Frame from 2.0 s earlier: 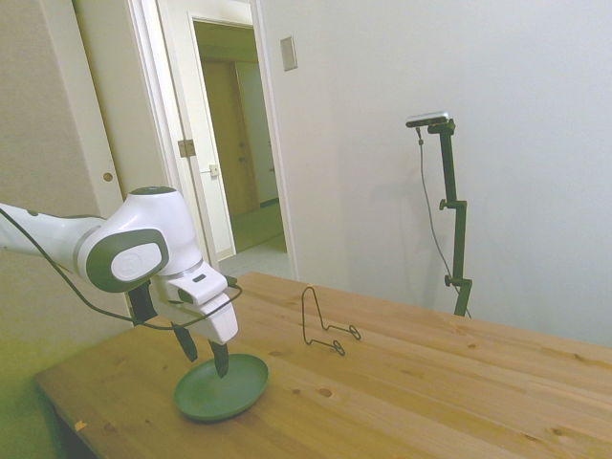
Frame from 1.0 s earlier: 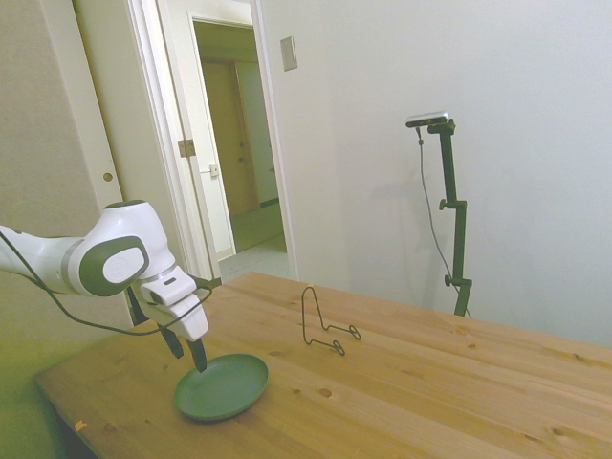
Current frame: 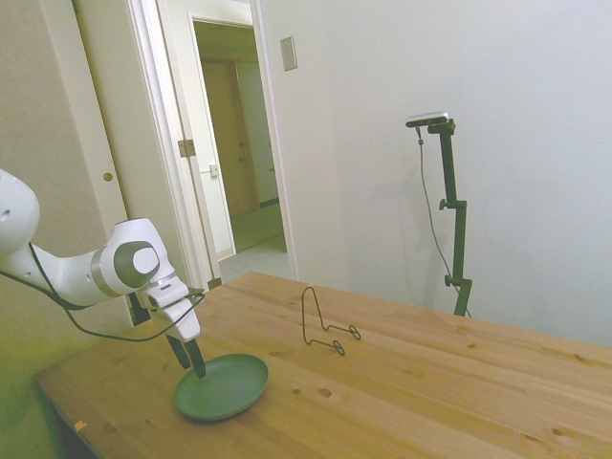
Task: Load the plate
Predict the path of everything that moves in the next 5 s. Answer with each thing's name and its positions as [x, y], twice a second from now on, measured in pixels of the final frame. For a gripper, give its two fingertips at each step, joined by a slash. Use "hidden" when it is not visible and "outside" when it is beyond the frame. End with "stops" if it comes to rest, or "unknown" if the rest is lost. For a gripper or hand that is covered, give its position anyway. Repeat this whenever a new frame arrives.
green plate: [221, 387] [221, 387] [221, 387] [221, 387] [222, 389] [223, 391] [221, 385] [213, 369] [204, 348] [196, 329] [214, 315]
gripper: [201, 371]/[187, 363] [206, 374]/[195, 368] [210, 371]/[199, 366] [209, 372]/[201, 368] [208, 373]/[205, 372] [209, 372]/[209, 372] [204, 361]/[204, 361] [191, 338]/[191, 338] [174, 309]/[174, 309] [165, 297]/[165, 297] [183, 286]/[183, 286]

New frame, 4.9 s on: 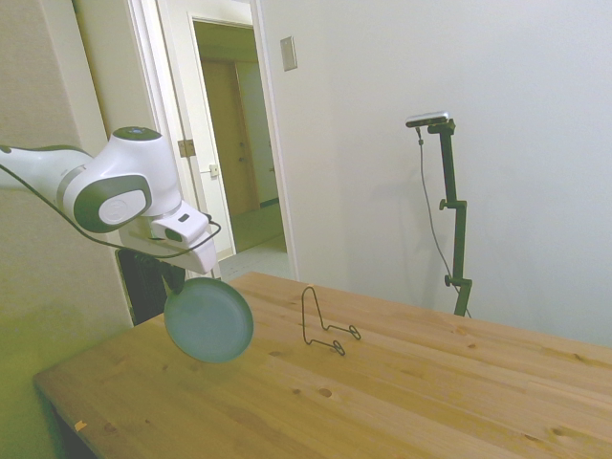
green plate: [208, 320] [238, 296] [270, 280] [282, 268] [297, 267] [311, 268] [319, 274] [318, 285] [319, 291] [319, 296] [320, 300]
gripper: [178, 289]/[178, 289] [205, 264]/[205, 264] [229, 248]/[229, 248] [253, 232]/[253, 232] [278, 231]/[278, 231] [281, 236]/[281, 236] [293, 240]/[293, 240] [293, 252]/[293, 252] [296, 260]/[296, 260] [295, 264]/[295, 264] [297, 268]/[297, 268]

